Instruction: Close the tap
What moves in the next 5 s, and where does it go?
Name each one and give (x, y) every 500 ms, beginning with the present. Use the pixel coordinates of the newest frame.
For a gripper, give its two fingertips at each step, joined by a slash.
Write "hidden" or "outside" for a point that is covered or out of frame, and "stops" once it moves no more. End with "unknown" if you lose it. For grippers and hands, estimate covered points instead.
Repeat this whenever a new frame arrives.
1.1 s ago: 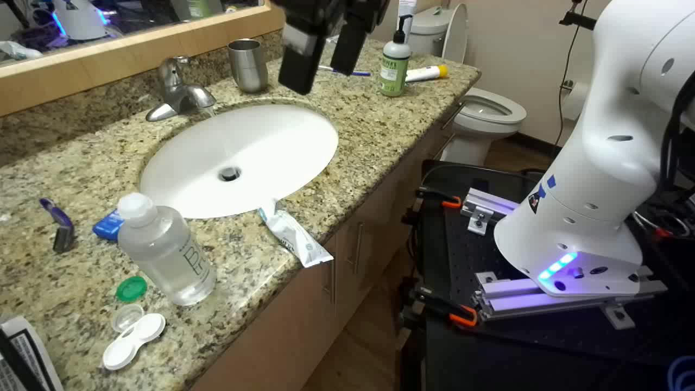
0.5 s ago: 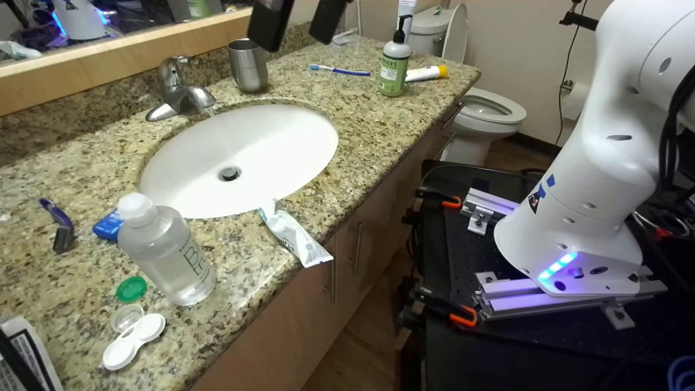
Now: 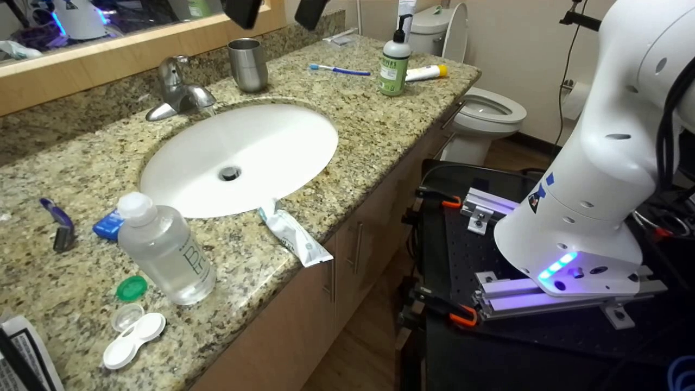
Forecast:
gripper: (302, 24)/(246, 23) (256, 17)/(191, 1) (285, 15)/(236, 17) outside outside outside (231, 8)/(190, 22) (222, 19)/(184, 35) (209, 30)/(171, 47) (208, 39)/(169, 55) (216, 56)/(177, 71)

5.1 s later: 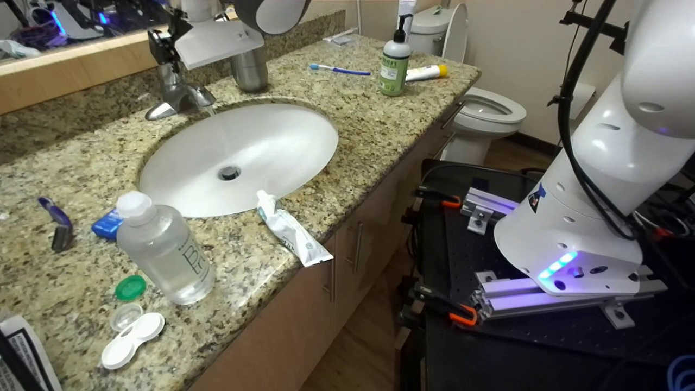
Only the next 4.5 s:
gripper: (215, 58)/(176, 71) (200, 62)/(156, 71) (198, 31)/(152, 37) (208, 23)/(163, 31) (222, 47)/(179, 53) (226, 52)/(181, 54) (226, 55)/(182, 54) (226, 56)/(181, 54) (228, 61)/(182, 58) (230, 66)/(185, 63)

